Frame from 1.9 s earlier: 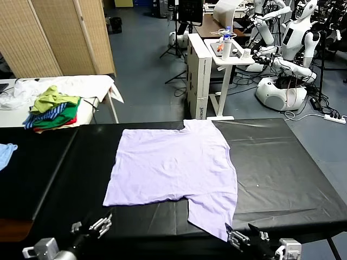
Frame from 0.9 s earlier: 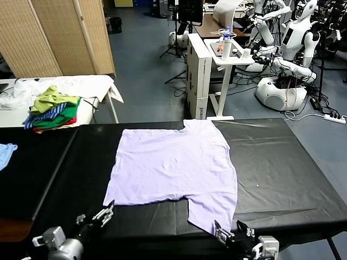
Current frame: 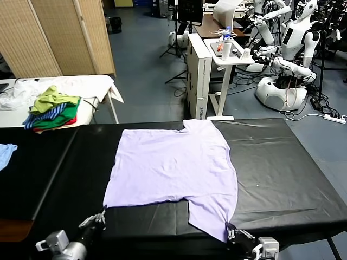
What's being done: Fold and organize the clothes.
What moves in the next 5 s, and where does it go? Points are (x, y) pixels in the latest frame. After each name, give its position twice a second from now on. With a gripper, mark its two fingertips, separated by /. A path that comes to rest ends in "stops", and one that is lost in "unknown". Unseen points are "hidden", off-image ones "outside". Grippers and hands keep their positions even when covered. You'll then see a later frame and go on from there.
lavender T-shirt: (179, 171) (178, 185) (176, 176) (175, 169) (174, 166) (174, 166) (174, 166) (174, 167) (174, 173) (171, 187) (170, 191)
robot's left gripper: (104, 209)/(106, 208) (97, 214)/(99, 214) (100, 194)/(102, 193) (105, 178)/(107, 177) (107, 178)/(109, 178) (95, 188)/(116, 182) (96, 193)/(116, 187) (105, 191)/(107, 191) (96, 208)/(98, 207) (87, 224)/(94, 222) (80, 212)/(105, 204)
robot's right gripper: (234, 228)/(232, 228) (235, 218)/(233, 218) (234, 184)/(232, 184) (226, 168)/(224, 168) (231, 166)/(220, 166) (247, 183)/(226, 185) (243, 189)/(228, 191) (236, 191)/(235, 191) (243, 206)/(241, 207) (250, 217)/(233, 221) (252, 193)/(229, 199)

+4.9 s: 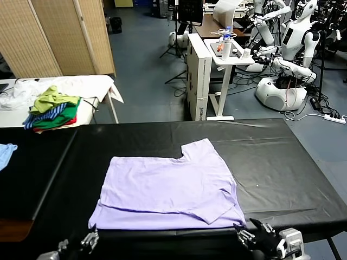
lavender T-shirt: (170, 191) (170, 191) (170, 191) (170, 191) (170, 191) (170, 191) (170, 191) (170, 190) (168, 196) (168, 203) (167, 207)
robot's left gripper: (76, 222)/(102, 213) (101, 180)/(121, 175) (107, 158)/(125, 154) (106, 157)/(123, 153) (108, 158)/(124, 155) (115, 159)/(120, 158) (116, 157)/(117, 157) (109, 156)/(111, 155) (102, 170)/(104, 170) (96, 189)/(98, 189) (95, 200)/(97, 200)
robot's right gripper: (252, 202)/(229, 207) (246, 161)/(225, 165) (234, 145)/(215, 147) (226, 144)/(208, 146) (218, 146)/(210, 146) (215, 148)/(213, 148) (215, 142)/(213, 142) (219, 144)/(217, 145) (230, 166)/(228, 166) (230, 183)/(228, 183) (227, 192)/(226, 193)

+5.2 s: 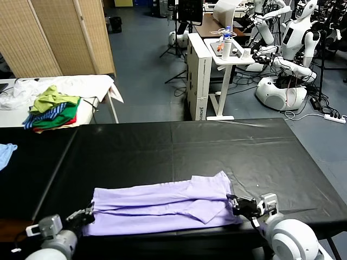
lavender T-shirt: (166, 207) (165, 207) (165, 207) (165, 207) (167, 206) (169, 205) (169, 205) (169, 205) (161, 204) (141, 201) (125, 200)
robot's left gripper: (93, 204)/(97, 203) (75, 203)/(99, 194) (87, 190)/(108, 183) (91, 193)/(106, 187) (104, 187)/(106, 187) (94, 191)/(109, 186) (86, 204)/(106, 196) (91, 210)/(109, 203) (103, 205)/(106, 204) (76, 192)/(79, 192) (48, 191)/(52, 190)
robot's right gripper: (229, 192)/(223, 193) (243, 178)/(222, 182) (232, 169)/(213, 170) (222, 172)/(215, 172) (228, 170)/(226, 170) (240, 173)/(220, 173) (253, 175)/(232, 174) (254, 175)/(233, 174) (252, 173)/(231, 172) (251, 173)/(230, 172) (250, 176)/(229, 175)

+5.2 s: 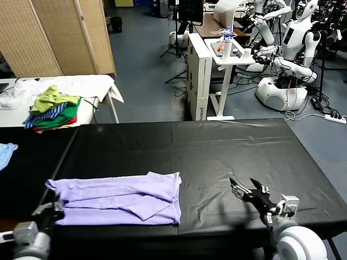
lavender T-shirt: (119, 200) (135, 200) (143, 199) stops
robot's left gripper: (70, 191)/(73, 190) (134, 179)/(137, 178) (158, 183)/(161, 182) (162, 184)/(165, 184) (160, 183)/(180, 182) (116, 175)/(138, 176) (98, 181)/(122, 179) (91, 185)/(115, 183) (99, 192)/(119, 188) (106, 195)/(122, 188) (113, 191)/(115, 190)
robot's right gripper: (252, 178)/(231, 177) (258, 186)/(237, 184) (256, 188)/(234, 186) (254, 188)/(233, 187) (235, 182)/(214, 184) (189, 176)/(170, 187) (179, 170)/(160, 179) (197, 170)/(177, 176) (215, 168)/(195, 173) (224, 170)/(203, 174) (223, 170)/(202, 175)

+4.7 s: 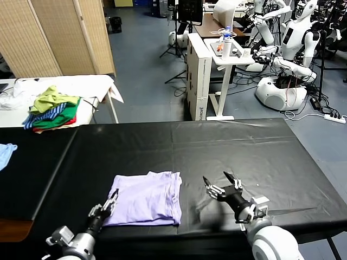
lavender T-shirt: (144, 199) (140, 199) (104, 194) (101, 191) (99, 188) (118, 193) (123, 194) (126, 194) (135, 193) (150, 191) (156, 191)
robot's left gripper: (109, 194)/(120, 188) (108, 188)/(110, 188) (72, 177)/(75, 177) (32, 164)/(36, 164) (111, 170)/(114, 170) (139, 180)/(154, 180) (117, 178)/(140, 178) (108, 181)/(132, 180) (100, 184)/(125, 182) (97, 187)/(121, 185) (97, 197)/(122, 196)
robot's right gripper: (224, 170)/(203, 174) (224, 171)/(203, 175) (224, 172)/(203, 176) (219, 173)/(198, 177) (228, 178)/(206, 182) (215, 181)/(194, 184) (174, 185)/(155, 189) (159, 190)/(154, 191) (182, 184)/(180, 185) (212, 178)/(193, 183) (234, 176)/(211, 181)

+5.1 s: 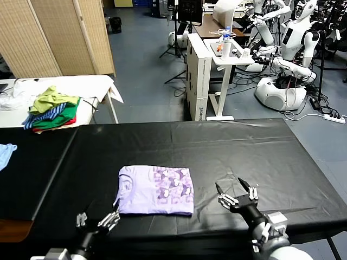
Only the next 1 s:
robot's left gripper: (97, 199)/(122, 198) (96, 205)/(121, 204) (91, 207)/(117, 206)
robot's right gripper: (237, 176)/(214, 181) (249, 185)/(224, 190) (262, 196)/(235, 198)

